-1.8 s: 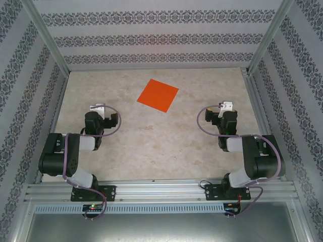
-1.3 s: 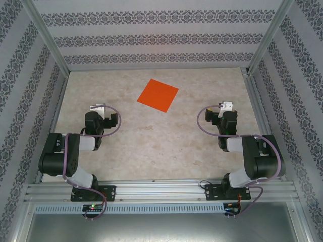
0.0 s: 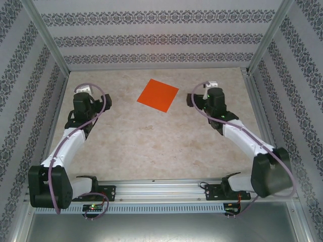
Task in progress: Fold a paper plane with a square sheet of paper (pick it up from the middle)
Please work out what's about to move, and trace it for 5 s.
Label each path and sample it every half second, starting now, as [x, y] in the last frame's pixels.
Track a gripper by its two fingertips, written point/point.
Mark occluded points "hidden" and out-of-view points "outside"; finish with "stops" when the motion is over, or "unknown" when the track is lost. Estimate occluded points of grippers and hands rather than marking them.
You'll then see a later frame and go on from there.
orange paper sheet: [158, 95] [158, 95] [158, 95] [162, 106] [166, 114] [170, 119] [171, 124] [173, 129] stops
robot's left gripper: [89, 102]/[106, 97] [97, 110]/[112, 104] [100, 113]/[115, 106] [102, 116]/[117, 109] [104, 117]/[118, 110] [112, 119]/[125, 111] [116, 121]/[129, 113] [118, 121]/[131, 113] [120, 122]/[133, 114] stops
robot's right gripper: [191, 95]/[208, 96] [153, 99]/[166, 101] [149, 101]/[161, 104] [152, 111]/[164, 112] [168, 130]/[180, 129] [162, 109]/[175, 110] [163, 121]/[176, 119] [166, 131]/[181, 127] [165, 128]/[181, 127] [166, 129]/[181, 128] [171, 128]/[180, 128]

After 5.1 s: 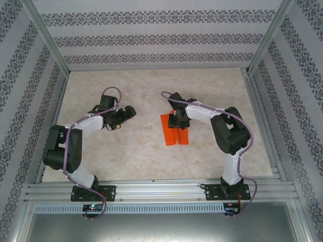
orange paper sheet: [175, 129] [168, 130] [162, 131] [164, 131] stops
robot's left gripper: [121, 123]/[134, 114] [134, 127]/[144, 119] [140, 128]/[149, 121] [143, 129]/[152, 123] [147, 129]/[156, 124] [146, 127]/[154, 122] [143, 125]/[151, 120] [147, 126]/[152, 122] [154, 125]/[156, 124] [160, 127]/[161, 127] [159, 129]/[160, 128]
robot's right gripper: [172, 127]/[178, 127] [156, 121]/[159, 123] [162, 128]/[169, 130] [165, 128]/[173, 130] stops

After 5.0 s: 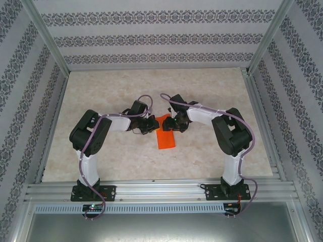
robot's right gripper: [166, 130]/[175, 131] [171, 123]/[177, 124] [166, 128]/[166, 128] [166, 129]/[166, 129] [175, 130]/[175, 130] [166, 124]/[166, 124] [176, 124]/[176, 124] [165, 121]/[165, 121] [177, 115]/[177, 115] [167, 119]/[167, 119] [179, 115]/[179, 115]

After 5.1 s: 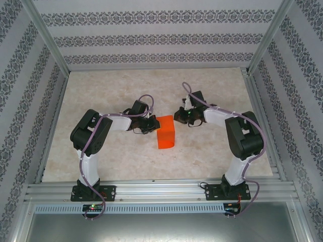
orange paper sheet: [166, 132] [166, 132] [166, 132] [166, 131] [166, 131] [166, 130] [164, 126] [164, 125] [167, 128] stops
robot's left gripper: [159, 130]/[159, 130] [159, 130]/[159, 130] [159, 130]/[159, 130] [160, 128]/[160, 127] [160, 127]/[160, 127] [160, 126]/[160, 126] [159, 120]/[159, 120] [156, 122]/[157, 122] [165, 137]/[167, 136] stops
robot's right gripper: [174, 119]/[174, 119] [167, 132]/[167, 132] [174, 139]/[174, 139] [165, 131]/[165, 131] [168, 140]/[168, 140] [175, 145]/[175, 145] [167, 119]/[167, 119] [172, 118]/[172, 118] [175, 127]/[175, 127] [172, 131]/[172, 131] [172, 132]/[172, 132]

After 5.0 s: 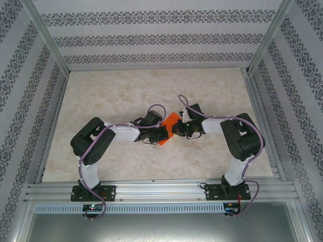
orange paper sheet: [167, 129] [166, 130] [166, 130] [166, 130] [166, 130] [166, 130] [166, 130] [166, 130] [165, 128] [165, 125] [161, 121]
robot's left gripper: [167, 137]/[168, 137] [167, 138]/[167, 138] [164, 138]/[164, 138] [166, 137]/[167, 137] [172, 136]/[172, 136] [170, 137]/[171, 137] [165, 142]/[165, 142] [160, 145]/[160, 145] [152, 128]/[154, 128] [125, 130]/[140, 123] [118, 125]/[133, 117]
robot's right gripper: [172, 132]/[172, 132] [182, 125]/[182, 125] [189, 119]/[189, 119] [175, 127]/[175, 127] [175, 127]/[175, 127] [175, 127]/[175, 127] [176, 127]/[176, 127] [176, 127]/[176, 127] [170, 123]/[171, 124] [166, 126]/[172, 126] [157, 120]/[164, 120]

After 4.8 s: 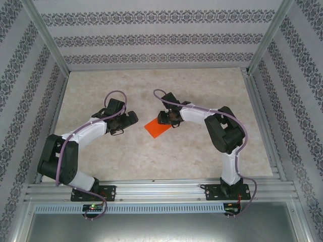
orange paper sheet: [163, 123] [158, 120] [158, 120] [162, 121] [166, 123] [168, 124] [165, 126] [163, 129] stops
robot's left gripper: [119, 127]/[134, 120] [118, 126]/[132, 117] [119, 131]/[132, 122] [118, 131]/[131, 121] [119, 131]/[132, 122] [123, 131]/[136, 121] [124, 132]/[136, 122] [126, 133]/[138, 123] stops
robot's right gripper: [161, 122]/[168, 122] [156, 122]/[166, 120] [147, 134]/[155, 132] [142, 131]/[148, 129] [155, 139]/[160, 137] [158, 130]/[168, 128] [157, 128]/[166, 126] [155, 137]/[165, 133] [155, 143]/[166, 137] [158, 144]/[166, 135] [159, 143]/[167, 135]

